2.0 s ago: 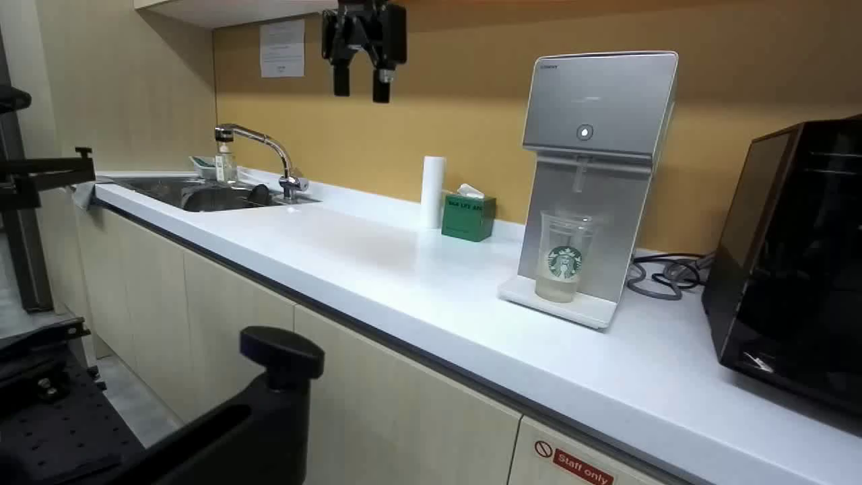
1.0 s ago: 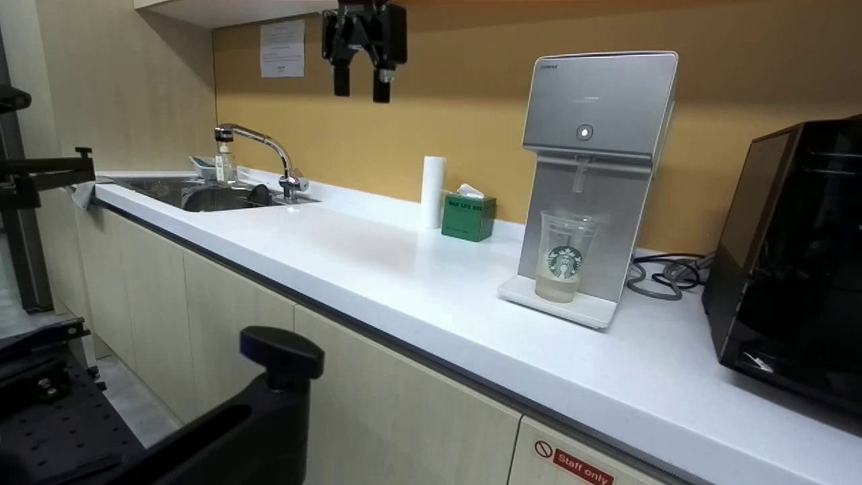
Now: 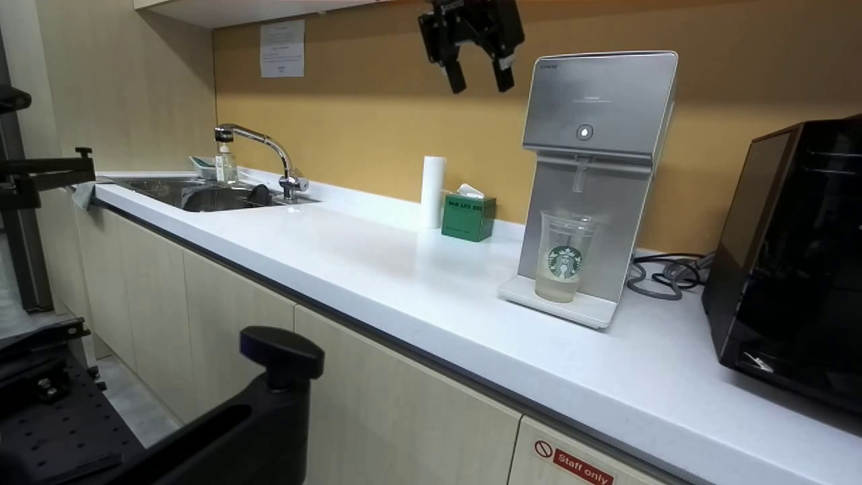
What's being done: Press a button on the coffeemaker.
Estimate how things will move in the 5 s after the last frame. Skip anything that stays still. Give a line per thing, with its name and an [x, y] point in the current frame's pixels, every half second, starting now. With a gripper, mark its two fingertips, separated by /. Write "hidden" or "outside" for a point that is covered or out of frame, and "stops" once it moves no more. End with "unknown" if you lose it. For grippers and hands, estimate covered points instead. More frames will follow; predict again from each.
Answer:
black robot gripper: [459, 90]/[506, 89] [490, 98]/[521, 95] [520, 105]/[536, 101] [541, 111]/[550, 106] [556, 116]/[565, 110] [565, 125]/[575, 119] [570, 133]/[579, 128] [573, 138]/[581, 132] [577, 142]/[585, 136] [579, 143]/[587, 138] [595, 129]/[604, 123]

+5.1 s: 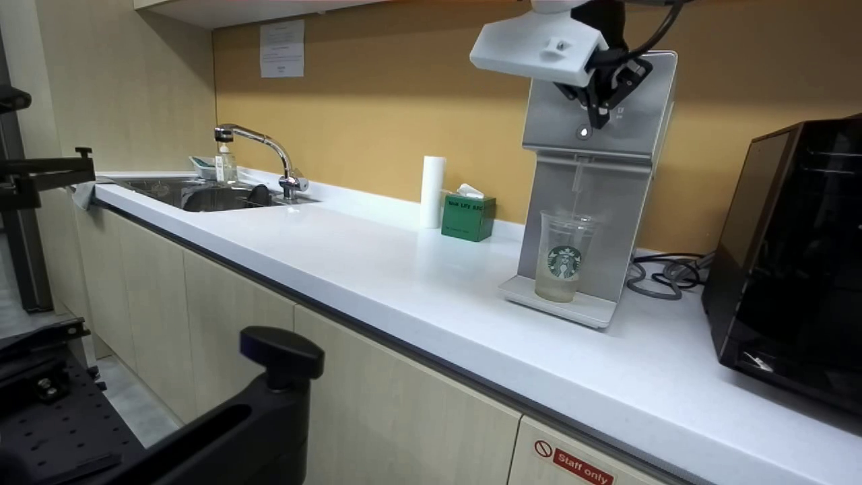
black robot gripper: [597, 127]/[606, 121] [580, 118]/[591, 112] [569, 117]/[580, 111] [562, 119]/[573, 113] [560, 120]/[571, 113] [560, 121]/[571, 114] [557, 121]/[568, 115] [563, 130]/[573, 124] [573, 136]/[582, 131] stops

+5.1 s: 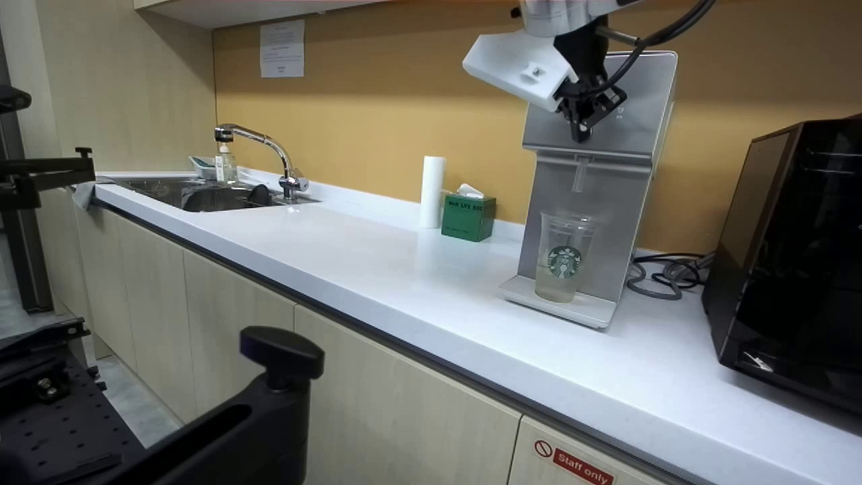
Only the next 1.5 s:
black robot gripper: [578, 140]/[586, 136] [580, 132]/[588, 127] [572, 112]/[584, 109] [552, 110]/[568, 113]

